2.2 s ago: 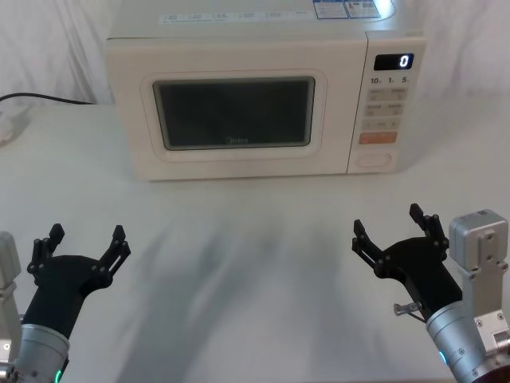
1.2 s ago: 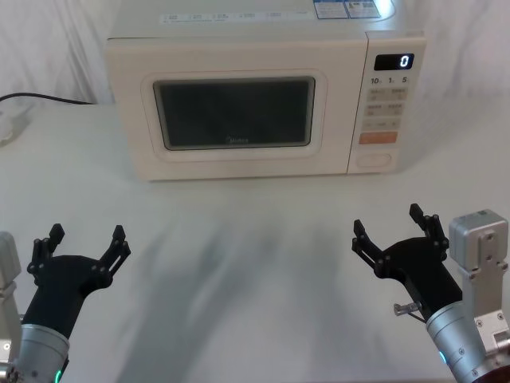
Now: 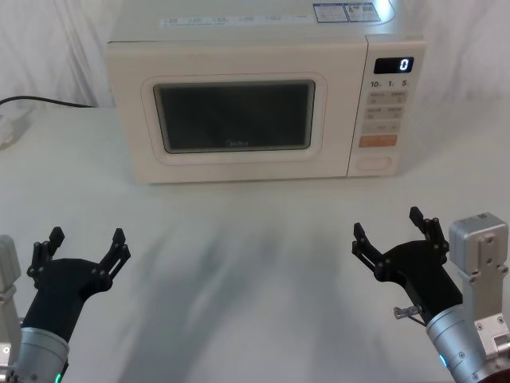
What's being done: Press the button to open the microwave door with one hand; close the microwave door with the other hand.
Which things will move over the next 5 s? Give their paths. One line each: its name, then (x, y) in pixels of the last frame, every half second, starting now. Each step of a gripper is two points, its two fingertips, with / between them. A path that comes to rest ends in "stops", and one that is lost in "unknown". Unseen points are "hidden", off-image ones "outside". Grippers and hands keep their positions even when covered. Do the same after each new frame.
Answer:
robot's right gripper: (358, 223)/(411, 209) (358, 223)/(411, 209) (364, 220)/(405, 210) (376, 218)/(393, 214) (386, 219)/(387, 218) (386, 219)/(387, 218) (384, 205)/(386, 205) (384, 193)/(386, 193) (374, 175)/(376, 174) (375, 167)/(376, 166) (376, 163)/(377, 163)

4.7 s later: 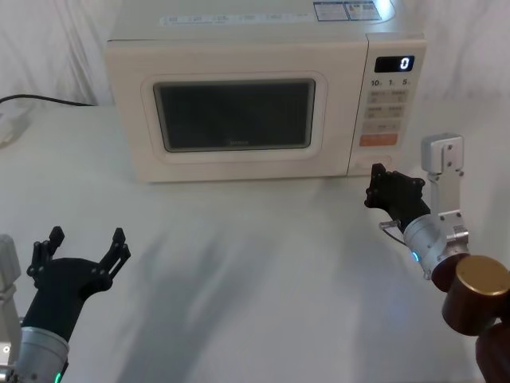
cream microwave door with window: (237, 110) (237, 110) (237, 110) (238, 113) (238, 120) (238, 128) (206, 171) (182, 185) stops
robot's right gripper: (375, 165)/(376, 164) (376, 162)/(378, 162) (378, 158)/(379, 158) (377, 157)/(378, 157) (374, 154)/(375, 154) (374, 152)/(375, 152) (377, 153)/(378, 153) (381, 161)/(382, 161) (387, 175)/(389, 175) (403, 183)/(405, 183) (419, 185)/(421, 185)

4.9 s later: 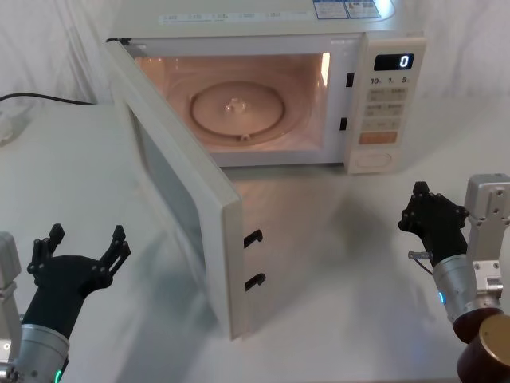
robot's left gripper: (65, 234)/(122, 235) (65, 234)/(122, 235) (65, 234)/(122, 235) (65, 234)/(122, 235) (65, 234)/(122, 235) (67, 234)/(120, 235) (79, 234)/(108, 234) (90, 237)/(93, 237) (91, 237)/(93, 237) (78, 227)/(80, 227) (70, 179)/(72, 179)
robot's right gripper: (419, 185)/(420, 185) (419, 185)/(420, 185) (408, 183)/(428, 182) (397, 183)/(438, 182) (393, 184)/(443, 182) stops

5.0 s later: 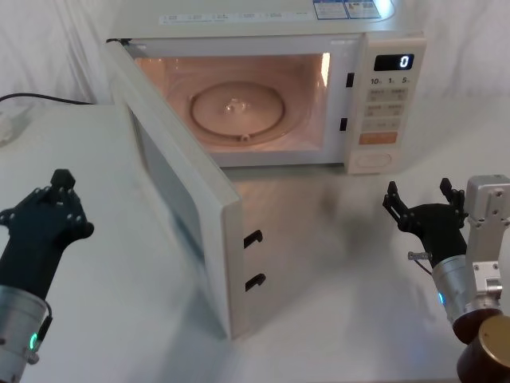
cream microwave door with window: (182, 185) (188, 182) (193, 179) (212, 165) (229, 145) (235, 133) (238, 124) (239, 118) (239, 115) stops
robot's left gripper: (70, 179)/(72, 179) (114, 150)/(116, 150) (160, 138)/(161, 138) (194, 119)/(196, 119) (222, 105)/(223, 105) (233, 89)/(235, 89) (231, 77)/(233, 77) (237, 76)/(238, 76) (244, 72)/(245, 72) (247, 68)/(249, 69) (251, 67)/(252, 68)

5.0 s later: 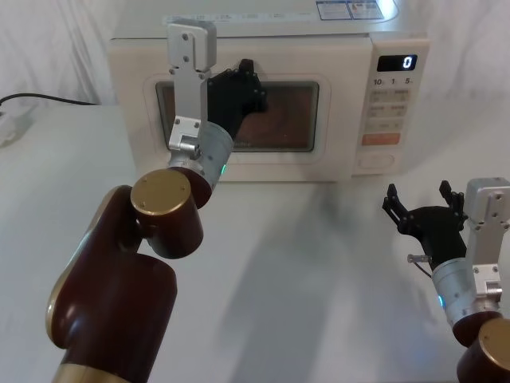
robot's left gripper: (251, 67)/(252, 68) (256, 65)/(258, 65) (258, 67)/(259, 67) (230, 98)/(231, 98) (176, 145)/(178, 145) (141, 181)/(142, 181) (134, 185)/(136, 185) (134, 185)/(136, 185) (134, 185)/(136, 185) (132, 184)/(139, 184) (121, 182)/(152, 181)

